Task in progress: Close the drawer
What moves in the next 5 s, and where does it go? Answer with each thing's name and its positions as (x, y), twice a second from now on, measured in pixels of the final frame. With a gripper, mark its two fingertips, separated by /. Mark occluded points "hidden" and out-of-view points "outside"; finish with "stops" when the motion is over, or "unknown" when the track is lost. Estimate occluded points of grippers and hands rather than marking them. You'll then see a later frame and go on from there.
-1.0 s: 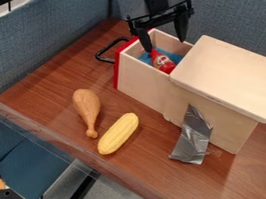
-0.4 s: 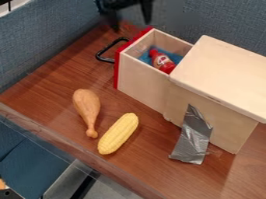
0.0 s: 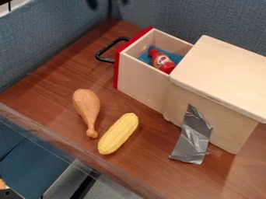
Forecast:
wooden drawer with red front and black handle: (147, 68) (147, 68) (147, 68) (147, 68) (147, 68) (147, 68) (153, 71) (166, 78) (178, 84) (190, 90) (203, 96)
black robot gripper: (94, 10)/(125, 4) (71, 12)/(97, 14) (75, 35)/(99, 38) (78, 41)/(102, 44) (78, 38)/(102, 43) (75, 43)/(99, 48) (81, 53)/(104, 58) (91, 63)/(114, 68) (101, 70)/(123, 74) (110, 77)/(133, 80) (119, 84)/(142, 87)

